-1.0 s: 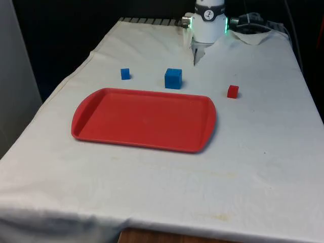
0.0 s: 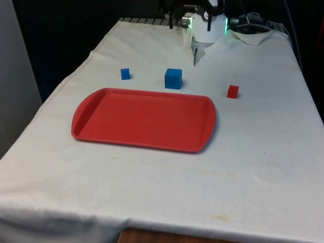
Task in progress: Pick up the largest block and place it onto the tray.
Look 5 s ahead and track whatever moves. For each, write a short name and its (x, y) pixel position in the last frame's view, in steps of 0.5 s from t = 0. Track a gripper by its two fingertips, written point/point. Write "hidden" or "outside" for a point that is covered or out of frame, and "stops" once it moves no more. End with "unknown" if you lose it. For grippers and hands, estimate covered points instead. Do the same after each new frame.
large blue cube: (173, 79) (173, 79) (173, 79) (173, 79) (173, 79) (173, 79) (172, 79) (171, 77) (173, 72) (174, 59) (175, 53)
black robot gripper: (171, 28)/(209, 31) (160, 36)/(194, 39) (152, 47)/(185, 50) (150, 59)/(181, 62) (150, 68)/(179, 71) (153, 73)/(181, 76) (158, 76)/(182, 79) (162, 77)/(179, 79) (164, 71)/(181, 73) (165, 59)/(184, 61) (165, 52)/(184, 54)

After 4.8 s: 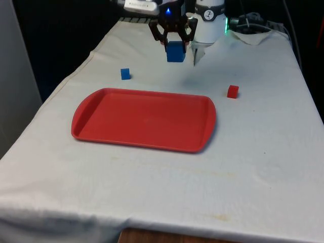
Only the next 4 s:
large blue cube: (176, 52) (173, 54) (171, 57) (164, 72) (157, 89) (154, 104) (154, 111) stops
black robot gripper: (166, 51)/(185, 53) (163, 54)/(183, 56) (160, 57)/(180, 59) (153, 71)/(174, 73) (146, 88)/(167, 92) (144, 103)/(165, 106) (141, 107)/(168, 110) (138, 101)/(171, 104) (138, 89)/(172, 92)

